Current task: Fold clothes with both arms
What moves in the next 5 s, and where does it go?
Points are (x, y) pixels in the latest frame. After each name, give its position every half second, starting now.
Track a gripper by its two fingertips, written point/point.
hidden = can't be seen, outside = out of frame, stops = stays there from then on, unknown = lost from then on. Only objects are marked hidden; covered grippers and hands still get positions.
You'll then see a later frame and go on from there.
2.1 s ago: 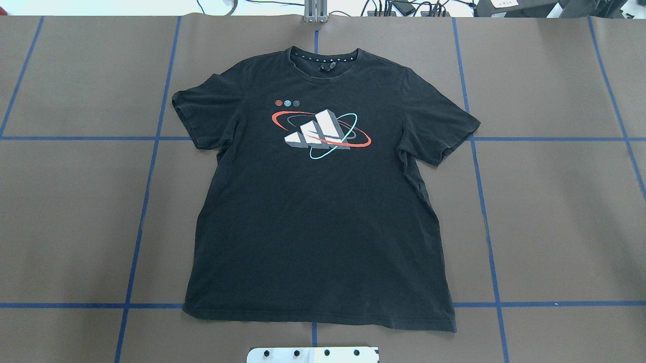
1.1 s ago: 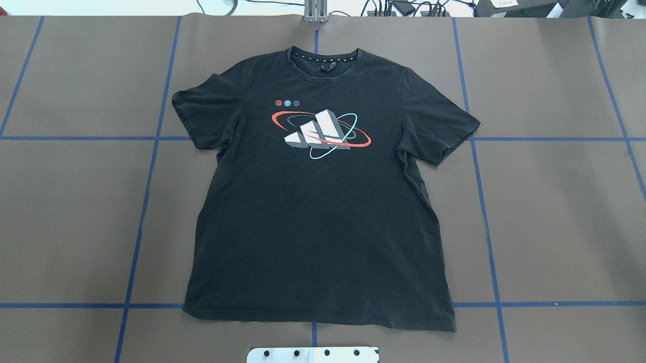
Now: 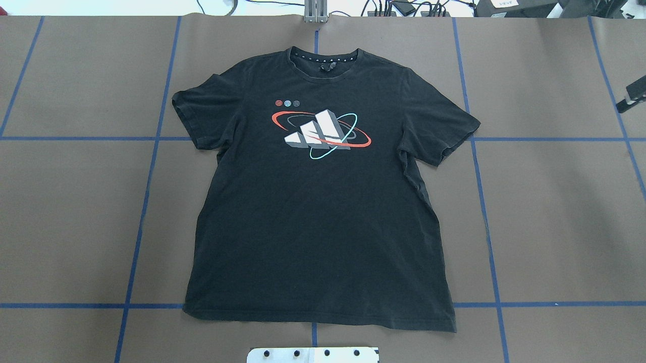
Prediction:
robot's left gripper: outside outside outside outside outside outside outside outside outside outside (16, 51)/(45, 58)
robot's right gripper: (619, 110)/outside (537, 96)/(570, 102) (490, 112)/(521, 115) (472, 121)/(498, 121) (466, 125)/(489, 124) (475, 125)/(477, 125) (447, 106)/(447, 106) (383, 98)/(383, 98) (365, 103)/(365, 103) (352, 102)/(366, 105) (355, 106)/(386, 111)

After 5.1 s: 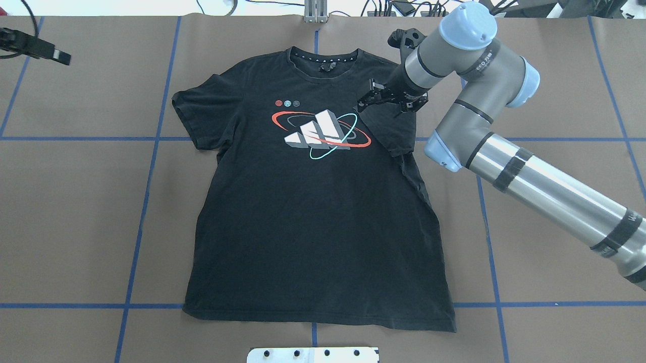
robot's left gripper: (38, 54)/(66, 60) (91, 65)/(121, 67) (141, 67)/(171, 70) (167, 85)/(183, 87) (169, 86)/(184, 88) (167, 96)/(182, 97) (163, 103)/(178, 104) (165, 103)/(180, 104) (168, 101)/(182, 103) (171, 102)/(181, 103) (181, 94)/(181, 94)
robot's right gripper: (359, 110)/(391, 115) (388, 127)/(419, 132) (427, 130)/(457, 136) (437, 132)/(467, 139) stops

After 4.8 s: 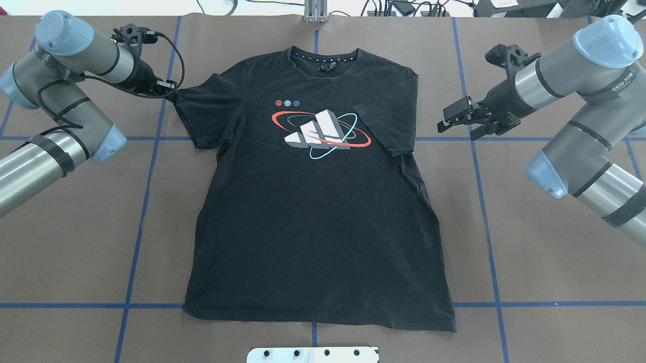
robot's left gripper: (176, 100)/(177, 100) (201, 83)/(201, 83) (254, 82)/(254, 82) (270, 90)/(271, 90) (268, 92)/(285, 89) (264, 82)/(293, 77) (251, 85)/(279, 79) (247, 89)/(275, 83) stops
robot's right gripper: (439, 130)/(469, 137) (440, 130)/(470, 137) (443, 130)/(473, 137) (446, 132)/(476, 139) (440, 132)/(470, 142) (412, 175)/(444, 193) (410, 238)/(443, 259) (409, 278)/(446, 299) (414, 294)/(451, 314) (423, 307)/(462, 325) (426, 314)/(463, 333)

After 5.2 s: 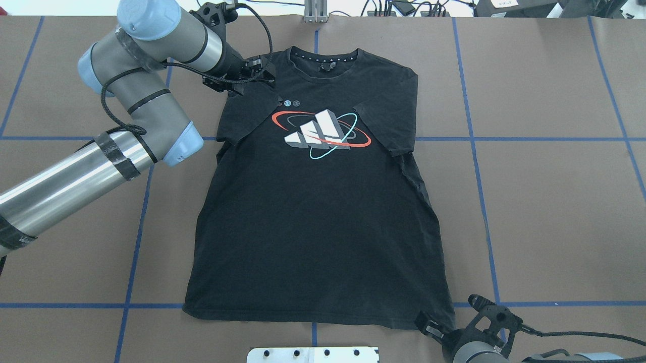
robot's left gripper: (244, 92)/(273, 86) (242, 94)/(271, 88) (240, 95)/(269, 89) (237, 96)/(266, 89) (221, 149)/(250, 136) (199, 230)/(230, 218) (190, 273)/(220, 262) (182, 303)/(211, 293) (186, 314)/(208, 306) (198, 313)/(199, 313) (206, 328)/(207, 327)
robot's right gripper: (427, 318)/(462, 337) (432, 320)/(458, 336) (438, 322)/(453, 331) (447, 326)/(447, 326) (456, 330)/(456, 331) (456, 331)/(456, 331) (454, 331)/(455, 332) (453, 332)/(453, 332) (452, 332)/(453, 333) (451, 332)/(452, 333) (457, 332)/(458, 332)

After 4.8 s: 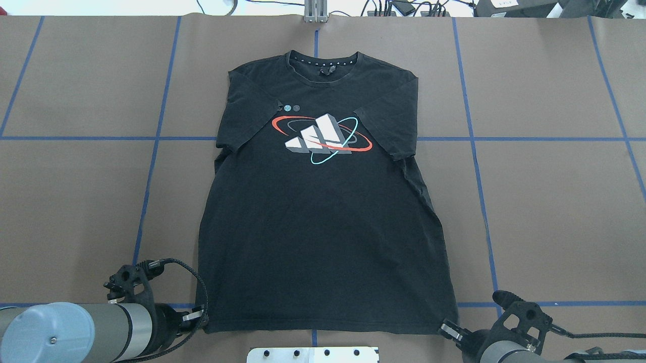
black printed T-shirt: (323, 205) (326, 215) (323, 187) (320, 160) (318, 146) (317, 136) (316, 132) (312, 123) (308, 114) (304, 106) (300, 104)
robot's left gripper: (203, 321)/(205, 320) (210, 333)/(212, 332) (213, 268)/(214, 267) (200, 185)/(202, 184) (202, 132)/(203, 131) (204, 106)/(206, 105) (212, 98)/(213, 97) (212, 85)/(213, 85) (208, 75)/(209, 74) (199, 61)/(200, 60) (193, 65)/(194, 64)
robot's right gripper: (453, 331)/(454, 332) (466, 335)/(466, 335) (456, 285)/(457, 286) (447, 206)/(448, 206) (451, 146)/(452, 147) (450, 117)/(450, 117) (438, 103)/(438, 103) (425, 92)/(426, 93) (422, 67)/(422, 67) (419, 56)/(419, 56) (405, 53)/(406, 53)

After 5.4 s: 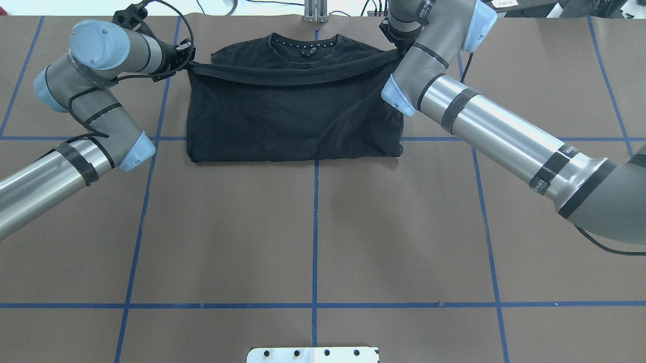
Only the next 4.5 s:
black printed T-shirt: (298, 102) (297, 102) (297, 102) (297, 102) (297, 102) (297, 102) (297, 102) (310, 123) (342, 175) (359, 203)
robot's left gripper: (189, 67)/(191, 65) (181, 66)/(191, 59) (181, 62)/(191, 54) (182, 60)/(194, 50) (181, 59)/(194, 49) (181, 59)/(194, 48) (181, 59)/(194, 48) (182, 59)/(194, 48) (190, 59)/(202, 48) (201, 80)/(215, 67)
robot's right gripper: (402, 53)/(402, 53) (397, 51)/(399, 52) (381, 41)/(401, 57) (398, 99)/(419, 118) (394, 134)/(416, 155) (390, 144)/(411, 165) (394, 154)/(399, 160) (406, 163)/(406, 164) (420, 248)/(421, 249) (429, 337)/(430, 338)

